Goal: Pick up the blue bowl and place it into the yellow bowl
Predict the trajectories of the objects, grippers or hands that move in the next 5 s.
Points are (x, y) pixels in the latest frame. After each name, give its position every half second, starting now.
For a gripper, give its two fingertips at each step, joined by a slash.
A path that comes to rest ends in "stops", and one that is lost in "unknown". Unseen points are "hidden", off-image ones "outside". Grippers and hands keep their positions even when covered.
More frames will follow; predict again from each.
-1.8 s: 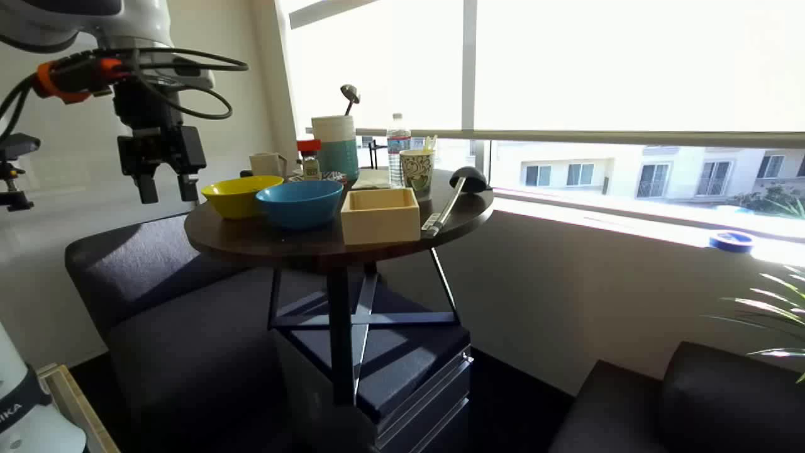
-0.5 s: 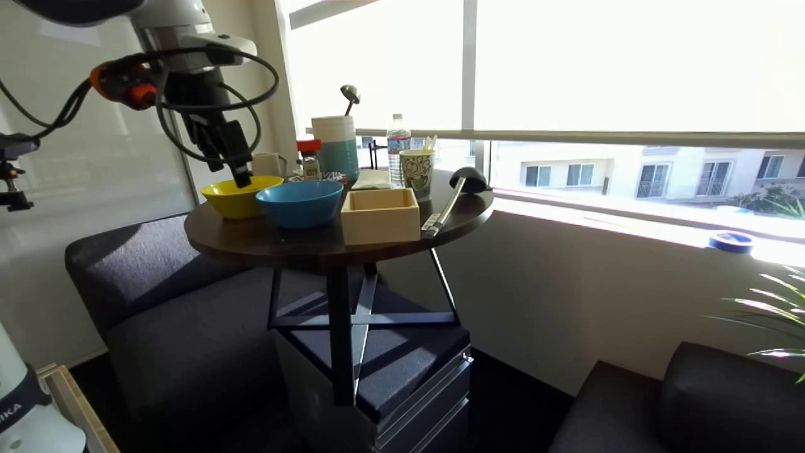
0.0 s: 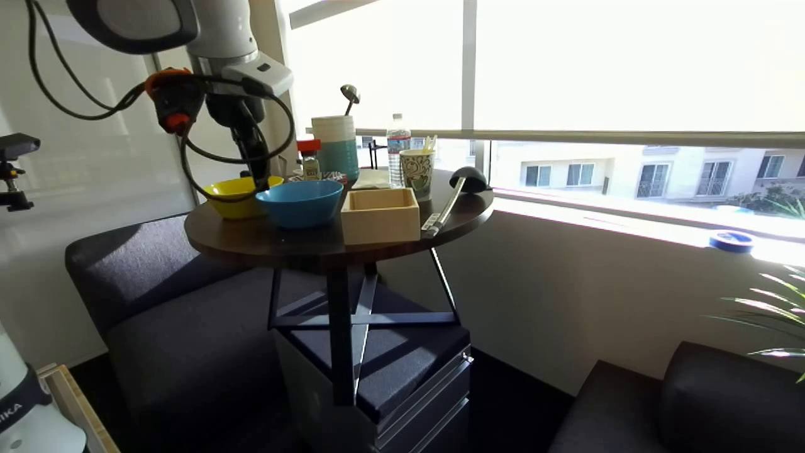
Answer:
blue bowl: (299, 204) (299, 204) (299, 204) (299, 204) (299, 204) (302, 201) (311, 197) (314, 186) (295, 162) (264, 157) (240, 160)
gripper: (262, 190)/(249, 164) (281, 205)/(281, 177) (283, 215)/(287, 187) (283, 230)/(288, 209) (286, 226)/(288, 219) (295, 219)/(295, 217) (304, 216)/(305, 213) (312, 206)/(312, 204) (298, 181)/(297, 179) (261, 169)/(261, 166) (247, 171)/(246, 169)

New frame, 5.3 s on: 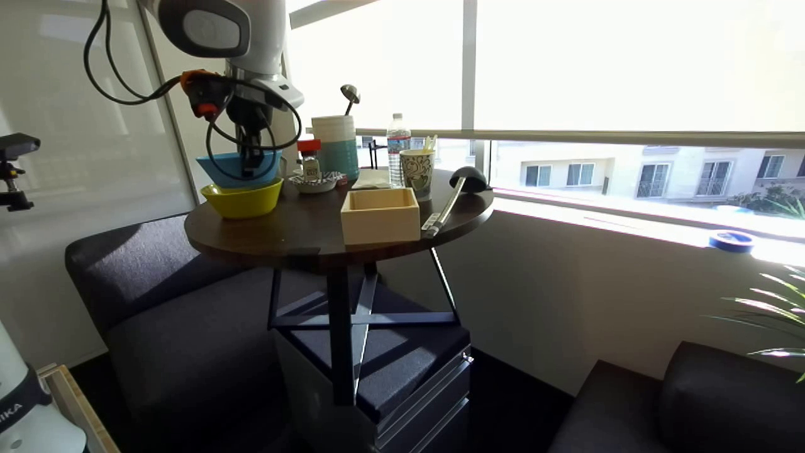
blue bowl: (239, 170) (234, 177) (236, 182) (238, 186) (238, 186) stops
gripper: (247, 179)/(246, 178) (242, 183)/(242, 182) (246, 185)/(245, 183) (251, 187)/(248, 182) (256, 182)/(246, 169) (257, 184)/(252, 176) (253, 184)/(252, 182) (252, 183)/(252, 182) (252, 185)/(251, 183) (253, 187)/(246, 174) (244, 161)/(232, 139)

